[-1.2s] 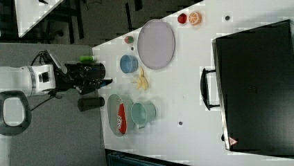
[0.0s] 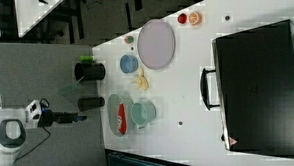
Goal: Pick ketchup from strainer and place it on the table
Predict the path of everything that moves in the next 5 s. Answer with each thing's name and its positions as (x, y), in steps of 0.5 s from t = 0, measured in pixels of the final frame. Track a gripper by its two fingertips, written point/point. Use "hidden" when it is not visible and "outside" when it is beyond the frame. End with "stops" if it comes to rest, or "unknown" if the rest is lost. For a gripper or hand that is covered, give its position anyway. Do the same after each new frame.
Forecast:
red ketchup bottle: (121, 116) (121, 116) (121, 116) (121, 116) (121, 116) (119, 118) (109, 115) (96, 105) (131, 97) (160, 92) (169, 93)
robot gripper: (87, 118)/(79, 117) (95, 124)/(89, 124) (105, 122)/(100, 121) (115, 120)/(111, 119) (125, 117)/(122, 116) (122, 119)/(118, 118) (112, 116)/(108, 115) (99, 106)/(95, 106) (134, 99)/(129, 100) (164, 94)/(158, 95) (170, 97)/(164, 98)

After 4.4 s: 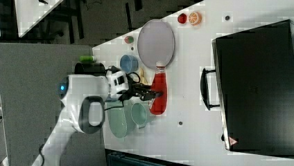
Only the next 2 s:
red ketchup bottle: (158, 91) (167, 93) (175, 95) stops
robot gripper: (163, 94)/(157, 94) (169, 97)/(163, 97) (175, 100)/(169, 100) (142, 95)/(135, 97) (105, 89)/(96, 93)

